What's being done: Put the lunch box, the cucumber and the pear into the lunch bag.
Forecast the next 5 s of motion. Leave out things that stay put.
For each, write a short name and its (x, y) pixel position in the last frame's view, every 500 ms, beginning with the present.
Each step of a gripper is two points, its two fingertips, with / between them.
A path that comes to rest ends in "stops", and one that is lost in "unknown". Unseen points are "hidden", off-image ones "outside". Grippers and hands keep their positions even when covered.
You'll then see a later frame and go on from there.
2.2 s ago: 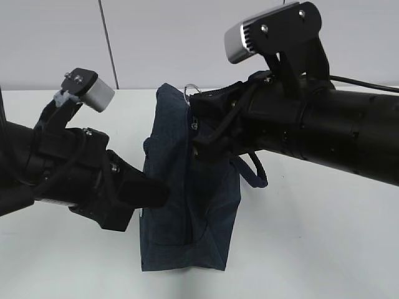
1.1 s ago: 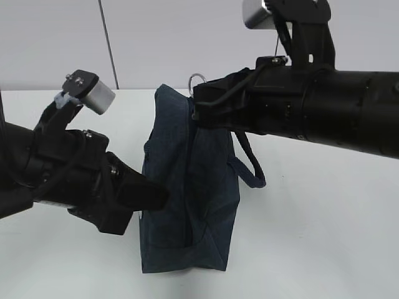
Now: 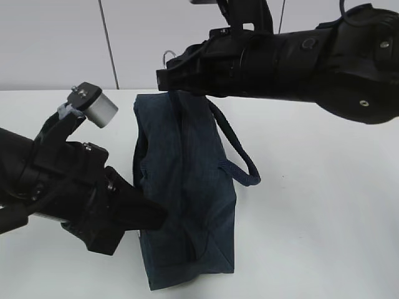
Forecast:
dark blue lunch bag: (185, 189) (187, 182) stops
robot's left gripper: (160, 220)/(160, 220) (160, 216)/(161, 216) (160, 211)/(160, 211) (156, 212)/(156, 212) (155, 198)/(168, 205) (119, 92)/(138, 91) (166, 74)/(183, 70) (151, 82)/(166, 79) (158, 99)/(173, 96) (177, 102)/(180, 101) (180, 105)/(181, 105)
robot's right gripper: (181, 64)/(181, 64) (197, 54)/(197, 54) (210, 61)/(210, 61) (217, 61)/(217, 61) (210, 66)/(210, 66) (201, 68)/(201, 68) stops

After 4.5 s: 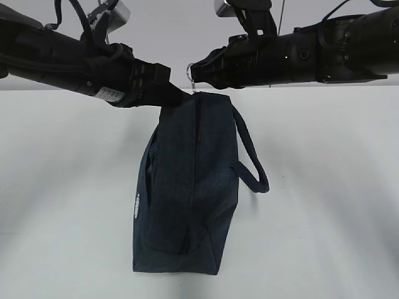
dark blue lunch bag: (188, 182) (188, 182) (189, 183) (190, 187) (190, 189) (187, 186) (184, 183) (182, 179) (178, 177) stops
robot's left gripper: (176, 102)/(181, 101) (180, 105)/(181, 104) (180, 103)/(181, 103) (183, 109)/(184, 109) (184, 112)/(185, 112) (184, 108)/(185, 108) (183, 95)/(184, 95) (182, 91)/(183, 91) (177, 94)/(178, 94) (160, 86)/(176, 85) (112, 40)/(130, 42)
robot's right gripper: (202, 70)/(202, 70) (202, 69)/(202, 69) (212, 58)/(212, 58) (204, 69)/(204, 69) (217, 83)/(217, 83) (216, 98)/(216, 98) (221, 103)/(221, 103) (220, 90)/(226, 90) (218, 64)/(230, 65) (221, 30)/(234, 31) (226, 50)/(238, 53)

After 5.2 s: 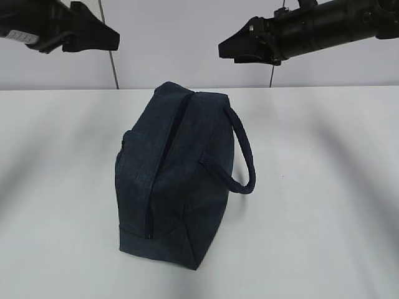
robot's left gripper: (98, 44)/(115, 44) (85, 82)/(101, 85) (78, 89)/(94, 91) (74, 84)/(91, 88) (31, 89)/(53, 93) outside outside outside stops
robot's right gripper: (228, 48)/(240, 54) (286, 21)/(305, 16) (366, 52)/(390, 53) (305, 49)/(319, 47) outside outside outside stops

